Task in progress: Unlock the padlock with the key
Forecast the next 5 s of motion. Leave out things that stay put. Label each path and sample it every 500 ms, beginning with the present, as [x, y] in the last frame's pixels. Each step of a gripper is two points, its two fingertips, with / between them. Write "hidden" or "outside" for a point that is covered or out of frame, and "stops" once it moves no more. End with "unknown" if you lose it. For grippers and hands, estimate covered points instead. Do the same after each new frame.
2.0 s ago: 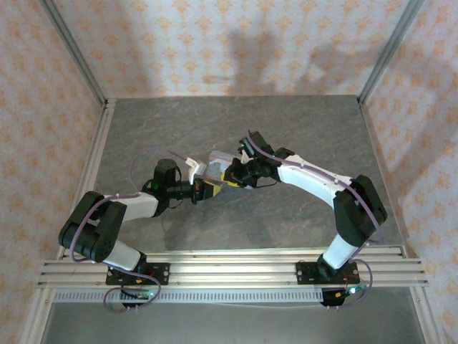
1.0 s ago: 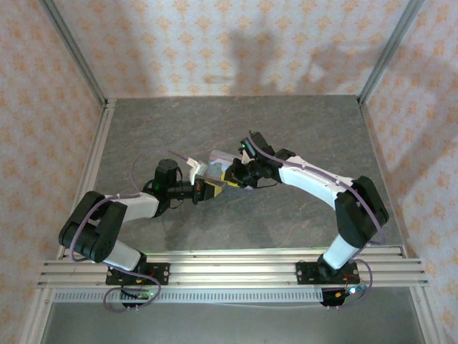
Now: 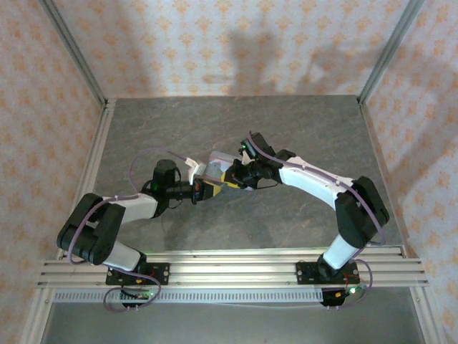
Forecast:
blue cartoon tin box: [230, 171] [230, 171] [230, 171] [230, 171] [230, 171] [230, 171] [230, 171] [230, 170] [233, 172] [238, 171] [241, 172]
small key: [222, 186] [222, 186] [222, 187] [221, 187] [220, 185] [220, 185] [220, 184] [223, 185] [220, 184] [215, 188] [212, 188]
robot's left gripper: [220, 189]/[220, 189] [219, 189]/[219, 189] [219, 188]/[219, 188] [219, 189]/[219, 189] [217, 186]/[217, 187] [217, 187]/[217, 187] [216, 185]/[216, 185] [221, 187]/[221, 187] [218, 185]/[218, 185] [212, 189]/[212, 189] [208, 190]/[209, 190]
robot's right gripper: [225, 181]/[228, 183] [225, 182]/[227, 183] [225, 181]/[227, 182] [224, 181]/[227, 183] [224, 183]/[227, 184] [223, 182]/[226, 183] [223, 180]/[225, 182] [223, 178]/[224, 180] [225, 184]/[227, 185] [233, 186]/[235, 187] [239, 196]/[248, 196]

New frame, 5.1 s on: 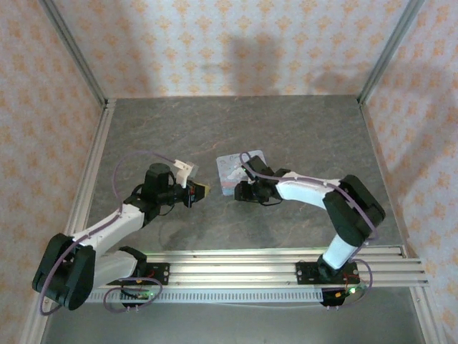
small key: [212, 188] [224, 188] [228, 197] [230, 200] [230, 201] [229, 199] [227, 188] [227, 184] [227, 184] [225, 187] [217, 192]
robot's left gripper: [208, 188]/[208, 188] [221, 188]/[221, 189] [227, 195]/[227, 195] [226, 200]/[226, 200] [227, 198]/[227, 198] [227, 197]/[227, 197] [219, 182]/[222, 186] [223, 180]/[225, 183] [225, 181]/[225, 181] [223, 184]/[223, 184] [213, 191]/[214, 191]
robot's right gripper: [238, 195]/[248, 196] [233, 183]/[242, 180] [228, 189]/[232, 187] [228, 191]/[233, 188] [228, 193]/[231, 191] [229, 192]/[229, 192] [230, 184]/[230, 184] [225, 175]/[225, 175] [224, 175]/[225, 175] [228, 173]/[235, 173] [246, 191]/[261, 192]

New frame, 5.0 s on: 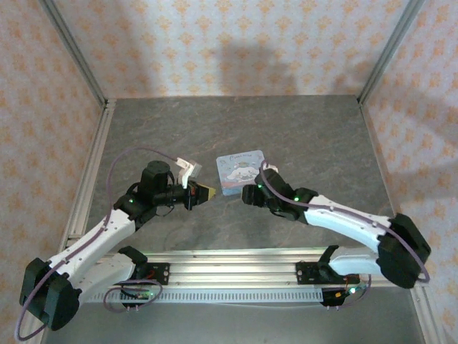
robot's right gripper: [246, 191]/[261, 192] [244, 194]/[258, 193] [237, 188]/[249, 187] [236, 186]/[246, 186] [238, 184]/[240, 184] [233, 181]/[236, 182] [230, 182]/[232, 183] [229, 180]/[231, 181] stops

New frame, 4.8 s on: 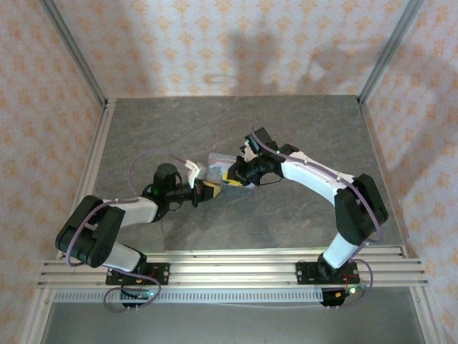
small padlock: [227, 181] [228, 181] [229, 181] [229, 181] [230, 181] [228, 180] [227, 180] [227, 180] [227, 182] [227, 186] [225, 195]
robot's left gripper: [219, 189]/[219, 189] [221, 187]/[221, 187] [222, 188]/[222, 188] [223, 187]/[223, 187] [224, 186]/[224, 186] [221, 184]/[221, 184] [221, 184]/[221, 184] [222, 186]/[222, 186] [223, 184]/[223, 185] [224, 189]/[224, 189] [221, 198]/[221, 198]
robot's right gripper: [228, 180]/[229, 181] [228, 178]/[230, 179] [229, 180]/[231, 181] [230, 179]/[232, 180] [231, 179]/[232, 179] [228, 176]/[229, 177] [228, 178]/[230, 179] [228, 178]/[229, 179] [228, 180]/[230, 181] [228, 184]/[230, 185] [224, 191]/[230, 194]

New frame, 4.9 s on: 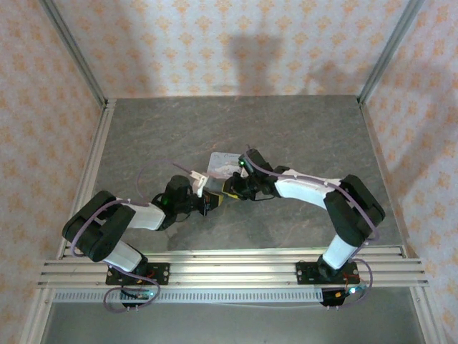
small key: [223, 196] [222, 198] [221, 200] [220, 201] [219, 201] [218, 201] [218, 202] [218, 202] [218, 202] [216, 202] hidden
robot's left gripper: [221, 197]/[221, 197] [219, 200]/[219, 200] [219, 200]/[219, 200] [217, 201]/[217, 201] [217, 201]/[217, 201] [217, 202]/[217, 202] [217, 202]/[217, 202] [217, 202]/[217, 202] [217, 203]/[217, 203] [214, 203]/[214, 203] [215, 206]/[215, 206]
robot's right gripper: [225, 191]/[229, 193] [229, 190]/[238, 196] [220, 188]/[230, 197] [223, 190]/[232, 198] [222, 192]/[231, 200] [218, 190]/[226, 198] [215, 193]/[224, 199] [218, 193]/[225, 198] [220, 194]/[222, 195] stops

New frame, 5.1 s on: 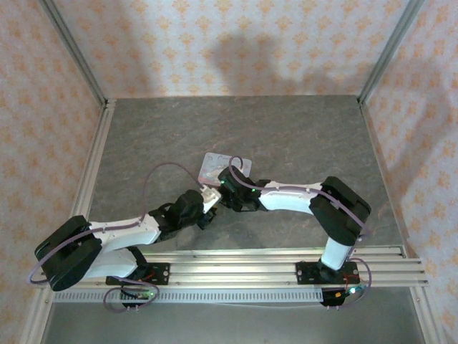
blue cartoon tin box: [225, 175] [225, 175] [225, 175] [225, 176] [225, 176] [225, 176] [226, 175] [227, 175] [232, 173] [234, 170] [234, 169]
small padlock: hidden hidden hidden [218, 200] [218, 200] [218, 200] hidden hidden hidden [242, 187] [244, 184]
robot's left gripper: [215, 206]/[215, 206] [217, 206]/[217, 206] [216, 206]/[216, 206] [214, 207]/[214, 207] [214, 205]/[214, 205] [215, 205]/[215, 205] [215, 206]/[215, 206] [211, 203]/[217, 207] [202, 203]/[211, 209] [205, 209]/[213, 213] [207, 208]/[215, 212]
robot's right gripper: [218, 196]/[219, 197] [218, 194]/[224, 199] [225, 183]/[236, 190] [224, 192]/[235, 199] [218, 194]/[226, 201] [217, 196]/[222, 201] [220, 198]/[221, 199] [225, 199]/[226, 199] [240, 194]/[241, 194] [244, 196]/[245, 196] [244, 190]/[245, 190]

